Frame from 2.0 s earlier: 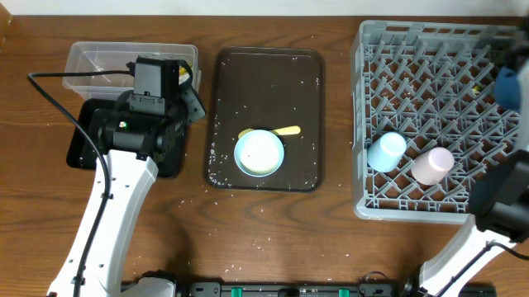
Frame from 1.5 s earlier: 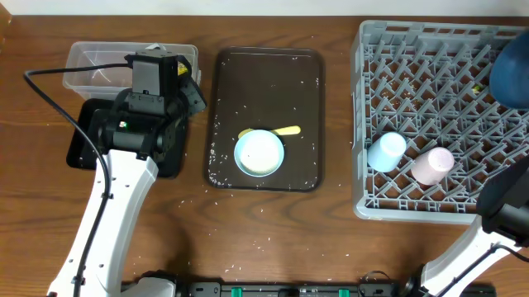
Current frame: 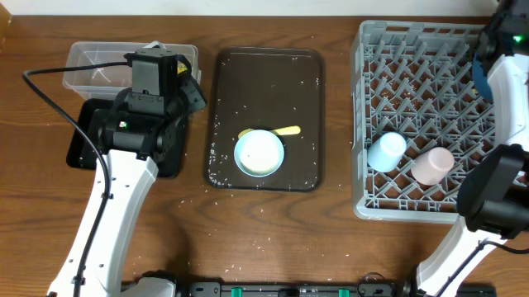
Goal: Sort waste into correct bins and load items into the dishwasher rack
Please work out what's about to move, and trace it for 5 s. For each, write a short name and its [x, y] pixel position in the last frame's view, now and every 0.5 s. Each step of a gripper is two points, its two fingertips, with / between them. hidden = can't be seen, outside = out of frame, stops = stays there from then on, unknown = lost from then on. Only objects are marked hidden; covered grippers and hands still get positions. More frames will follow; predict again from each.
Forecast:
large dark blue bowl: [495, 71] [482, 66] [467, 66] [443, 72] [434, 75] stops
small light blue bowl: [259, 153] [259, 153] [259, 153] [259, 153] [259, 153] [259, 153] [259, 153] [259, 153] [259, 153] hidden [168, 123]
white rice: [260, 154] [260, 154] [260, 154] [260, 154] [260, 154] [260, 154] [260, 154] [260, 154] hidden hidden [166, 125]
robot's left gripper: [176, 91]/[194, 82] [176, 91]/[194, 82] [176, 91]/[194, 82] [176, 96]/[194, 87] [215, 109]/[234, 105] [273, 140]/[290, 144] [275, 149]/[288, 153] [281, 155]/[292, 159] [281, 158]/[287, 160] [279, 156]/[280, 157] [201, 110]/[202, 110]
robot's right gripper: outside [479, 57]/[508, 39] [448, 64]/[492, 44] [404, 42]/[455, 23] [374, 58]/[413, 48] [408, 64]/[449, 64] [411, 67]/[451, 68] stops

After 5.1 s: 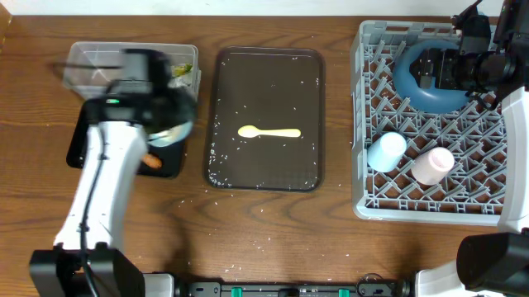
small light blue bowl: [168, 123] [143, 128] [144, 124] [146, 118] [143, 109] [139, 107] [136, 106] [136, 103] [192, 111] [250, 125] [258, 140]
white rice: [166, 125] [138, 135] [141, 139] [150, 144] stops
robot's left gripper: [182, 108]/[183, 108] [143, 112]/[144, 111] [149, 107]/[149, 106] [138, 101]/[138, 100] [130, 90]/[130, 89] [123, 91]/[122, 90] [120, 88]/[120, 87] [117, 85]/[116, 84] [178, 81]/[178, 80] [274, 134]/[275, 134] [268, 147]/[283, 144]
robot's right gripper: [411, 68]/[450, 71] [411, 69]/[450, 71] [411, 68]/[451, 70] [411, 68]/[451, 70] [411, 68]/[451, 70] [411, 68]/[451, 71] [410, 69]/[451, 71] [410, 69]/[451, 71] [407, 69]/[450, 71] [393, 70]/[435, 70] [379, 73]/[419, 70]

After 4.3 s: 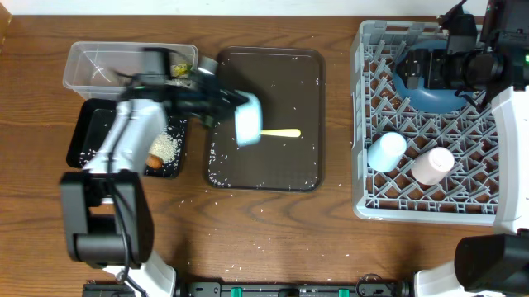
small light blue bowl: [247, 119] [255, 134] [263, 150] [269, 156] [268, 156] [267, 155] hidden hidden [410, 40] [411, 41] [413, 42]
robot's left gripper: [253, 105]/[253, 105] [275, 147]/[284, 145] [227, 124]/[247, 117] [170, 123]/[189, 109] [170, 125]/[189, 111] [164, 129]/[195, 107] stops
robot's right gripper: [396, 69]/[439, 70] [391, 71]/[432, 71] [350, 79]/[385, 76] [289, 134]/[310, 128] [284, 153]/[294, 149] [288, 148]/[288, 148] [360, 48]/[360, 48] outside [425, 14]/[425, 14] [422, 34]/[422, 34] [432, 27]/[432, 27]

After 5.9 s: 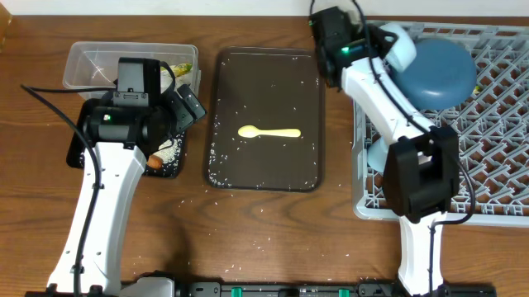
small light blue bowl: [397, 46] [381, 57] stops
robot's right gripper: [383, 50]/[392, 39] [366, 61]/[388, 40] [354, 54]/[390, 29] [276, 85]/[302, 58] [253, 122]/[266, 95] [252, 139]/[262, 116] [249, 141]/[258, 119] [246, 143]/[254, 124] [254, 138]/[257, 133] [265, 145]/[265, 145] [274, 137]/[274, 137]

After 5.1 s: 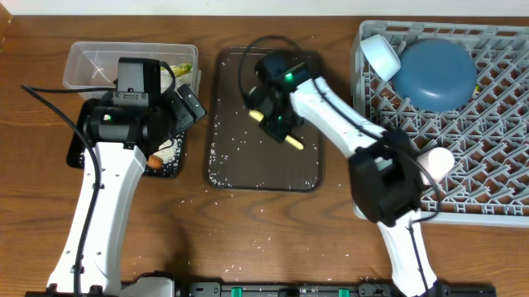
yellow plastic spoon: [276, 130] [322, 105] [351, 107] [381, 113] [429, 131] [451, 125] [473, 119] [482, 118] [469, 143] [460, 160] [458, 163]
robot's right gripper: [277, 129]/[277, 129] [321, 99]/[321, 99] [352, 100]/[352, 100] [383, 107]/[383, 107] [437, 128]/[437, 128] [482, 133]/[482, 133] [505, 132]/[505, 132] [482, 109]/[482, 109] [473, 137]/[473, 137] [462, 138]/[512, 139] [445, 93]/[496, 95]

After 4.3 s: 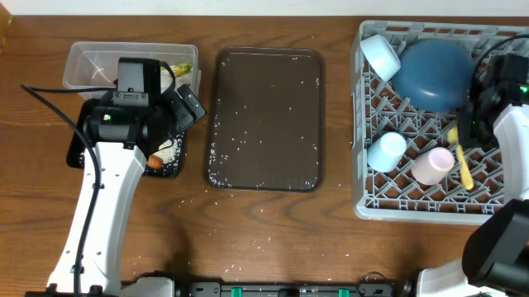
robot's left gripper: [162, 131]/[197, 105] [162, 131]/[197, 105] [162, 131]/[197, 105] [162, 131]/[197, 105] [162, 131]/[197, 105] [162, 131]/[197, 106] [162, 131]/[197, 106] [162, 131]/[197, 106] [162, 131]/[197, 106] [160, 104]/[202, 93] [146, 137]/[192, 139]
robot's right gripper: [470, 140]/[498, 140] [456, 129]/[506, 132] [427, 74]/[474, 72] [424, 87]/[468, 95] [428, 79]/[478, 80] [382, 145]/[429, 140] [371, 173]/[415, 167] stops

